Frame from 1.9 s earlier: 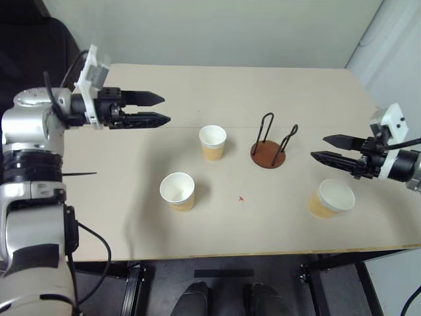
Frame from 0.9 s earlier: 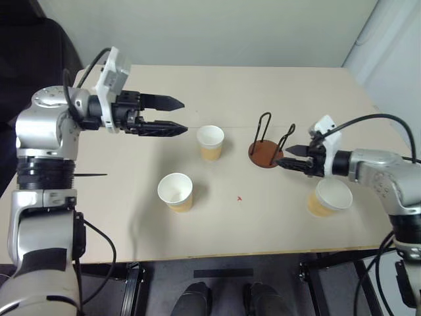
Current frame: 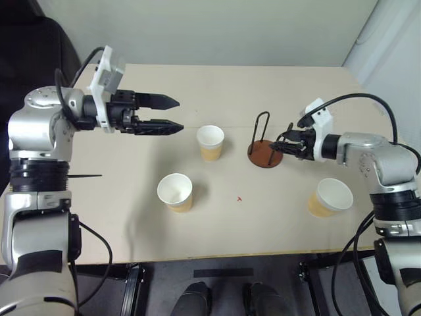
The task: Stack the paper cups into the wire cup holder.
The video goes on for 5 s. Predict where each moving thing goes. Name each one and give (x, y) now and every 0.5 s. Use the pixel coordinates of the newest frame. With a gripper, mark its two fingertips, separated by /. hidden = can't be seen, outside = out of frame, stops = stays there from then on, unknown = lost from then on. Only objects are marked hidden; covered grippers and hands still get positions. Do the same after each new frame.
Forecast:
wire cup holder with wooden base: (267, 144) (263, 145) (259, 148) (243, 171) (237, 181) (247, 186) (249, 187) stops
left gripper: (180, 104)/(184, 127) (181, 106)/(184, 129) (181, 109)/(184, 131) (187, 117)/(188, 138) (181, 144)/(178, 167) (183, 147)/(179, 171) (185, 149)/(181, 173) (188, 150)/(184, 174) (191, 150)/(187, 174) (188, 140)/(186, 164) (181, 124)/(180, 150)
right gripper: (279, 135)/(269, 145) (273, 139)/(266, 146) (267, 143)/(264, 147) (253, 170)/(251, 174) (247, 179)/(245, 184) (255, 183)/(253, 188) (261, 178)/(262, 196) (265, 171)/(266, 194) (271, 167)/(269, 190) (287, 155)/(283, 180) (282, 129)/(277, 157)

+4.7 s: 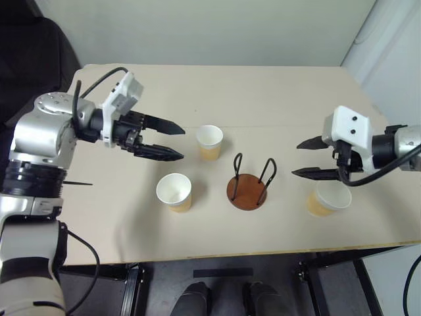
tan and white paper cup: (210, 142) (210, 142) (210, 142) (210, 142) (211, 142) (211, 142) (211, 142) (204, 142) (198, 127) (209, 102) (241, 93)
left gripper: (185, 133)/(184, 157) (181, 123)/(180, 150) (189, 132)/(184, 158) (198, 129)/(192, 156) (203, 124)/(196, 152) (206, 128)/(199, 154) (208, 136)/(203, 156) (199, 148)/(201, 152) (192, 129)/(194, 134) (200, 101)/(203, 108) (225, 89)/(229, 97)
right gripper: (296, 147)/(291, 172) (277, 125)/(272, 153) (277, 131)/(272, 159) (283, 136)/(277, 163) (283, 136)/(277, 163) (284, 137)/(277, 163) (284, 136)/(278, 162) (285, 135)/(278, 161) (287, 136)/(280, 161) (291, 138)/(284, 162) (299, 145)/(291, 168)

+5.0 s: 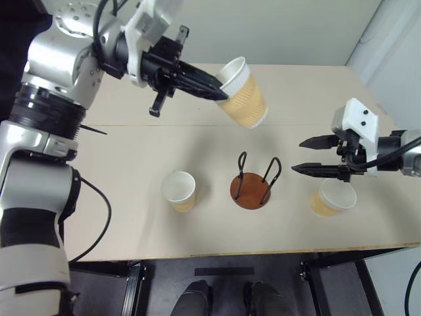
tan and white paper cup: (241, 93) (249, 118) (259, 135) (263, 154) (265, 168) (262, 172) (259, 176) (256, 178) stops
tan and white paper cup: (334, 197) (335, 197) (337, 198) (339, 198) (339, 199) (339, 199) (338, 199) (336, 198) (335, 197) (333, 195) (332, 176)
left gripper: (225, 89)/(229, 97) (235, 111)/(238, 121) (248, 128)/(250, 139) (253, 141)/(251, 152) (249, 132)/(241, 147) (231, 103)/(225, 127) (212, 74)/(209, 107) (203, 71)/(200, 107) (201, 78)/(197, 114) (199, 81)/(195, 117) (198, 88)/(194, 122)
right gripper: (299, 145)/(291, 168) (309, 142)/(301, 167) (323, 131)/(313, 160) (331, 121)/(319, 151) (330, 129)/(318, 157) (329, 145)/(318, 171) (327, 162)/(317, 186) (332, 179)/(324, 202) (341, 190)/(334, 212) (332, 195)/(327, 209) (333, 183)/(327, 191)

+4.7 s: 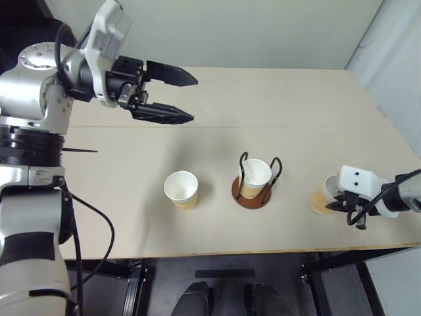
tan and white paper cup: (333, 194) (331, 165) (296, 151) (270, 142) (263, 156) (261, 163) (253, 175) stops
left gripper: (198, 83)/(194, 118) (197, 92)/(193, 125) (195, 101)/(192, 133) (193, 109)/(190, 140) (194, 109)/(192, 139) (194, 108)/(191, 138) (193, 108)/(190, 138) (185, 126)/(182, 157) (185, 138)/(179, 168) (185, 150)/(176, 178) (186, 160)/(175, 187)
right gripper: (331, 199)/(325, 207) (334, 172)/(328, 180) (301, 159)/(295, 169) (275, 149)/(270, 162) (268, 163)/(265, 175) (266, 171)/(264, 182) (243, 147)/(251, 174) (266, 74)/(254, 110) (270, 86)/(258, 120) (274, 98)/(262, 130) (277, 105)/(264, 135)

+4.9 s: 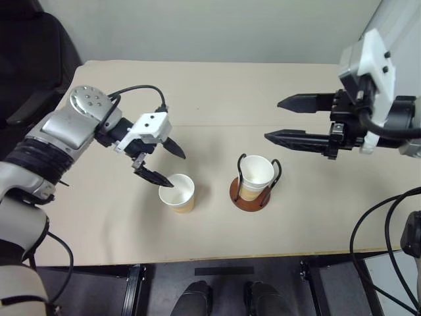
tan and white paper cup: (177, 193) (177, 193) (178, 192) (178, 192) (184, 199) (193, 209) (191, 209) (192, 208) (192, 208) (189, 207) (186, 205)
left gripper: (185, 159)/(174, 186) (189, 164)/(176, 191) (192, 169)/(178, 196) (192, 173)/(182, 196) (190, 175)/(187, 184) (190, 174)/(188, 181) (191, 171)/(185, 184) (191, 176)/(184, 193) (199, 180)/(192, 196) (200, 186)/(195, 198) (198, 187)/(198, 193)
right gripper: (277, 105)/(264, 136) (278, 105)/(265, 135) (279, 104)/(265, 134) (281, 106)/(267, 136) (285, 115)/(272, 144) (286, 120)/(274, 149) (286, 120)/(274, 149) (286, 122)/(274, 151) (285, 124)/(273, 152) (287, 129)/(276, 157) (289, 140)/(281, 170)

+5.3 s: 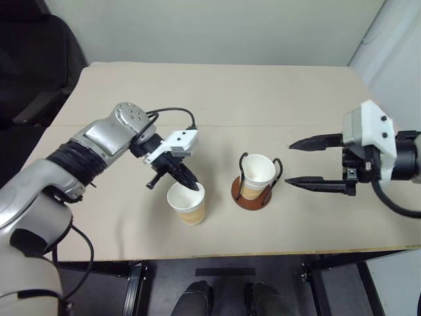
tan and white paper cup: (187, 202) (191, 172) (212, 147) (237, 123) (251, 131) (254, 139) (257, 148) (260, 157) (261, 167) (260, 168) (257, 167)
left gripper: (198, 184)/(199, 190) (202, 154)/(203, 161) (222, 126)/(224, 134) (245, 96)/(249, 106) (261, 105)/(264, 115) (265, 115)/(267, 124) (269, 124)/(270, 133) (272, 132)/(271, 142) (275, 130)/(265, 153) (227, 105)/(227, 125) (141, 70)/(160, 82)
right gripper: (288, 147)/(284, 180) (291, 151)/(290, 182) (303, 143)/(301, 173) (308, 143)/(304, 174) (309, 148)/(303, 178) (310, 149)/(304, 179) (311, 150)/(304, 180) (313, 149)/(305, 179) (313, 150)/(305, 180) (314, 142)/(302, 166) (316, 128)/(299, 144)

